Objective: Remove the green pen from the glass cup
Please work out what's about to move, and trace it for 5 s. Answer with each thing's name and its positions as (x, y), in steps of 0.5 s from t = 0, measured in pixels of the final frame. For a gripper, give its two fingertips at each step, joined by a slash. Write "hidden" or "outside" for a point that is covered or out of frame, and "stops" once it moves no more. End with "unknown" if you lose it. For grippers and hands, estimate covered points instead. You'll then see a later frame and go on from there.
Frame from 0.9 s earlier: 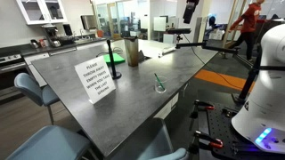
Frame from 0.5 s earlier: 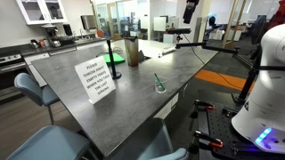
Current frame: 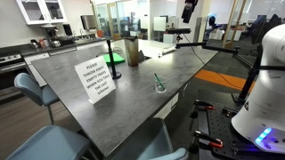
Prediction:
gripper: (184, 23)/(184, 19) (176, 31)/(174, 32) (164, 47)/(161, 50) (161, 59)/(157, 63) (164, 64)/(160, 69) (164, 64)/(160, 69) (163, 68)/(161, 72) (163, 75)/(160, 79) (160, 78)/(158, 80) (159, 77)/(156, 80) (160, 75)/(158, 78)

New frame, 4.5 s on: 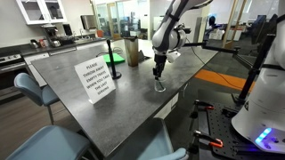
green pen: (159, 82) (159, 82) (159, 82) (159, 81) (159, 81) (159, 76) (160, 68) (155, 74) (147, 87) (143, 97) (140, 104)
gripper: (159, 77)/(157, 79) (160, 75)/(158, 78) (161, 79)/(159, 80) (161, 81)/(160, 83) (160, 81)/(159, 82) (158, 77)/(158, 78) (165, 69)/(165, 70) (156, 73)/(156, 74) (149, 90)/(149, 91) (143, 92)/(143, 95) (138, 83)/(138, 90)

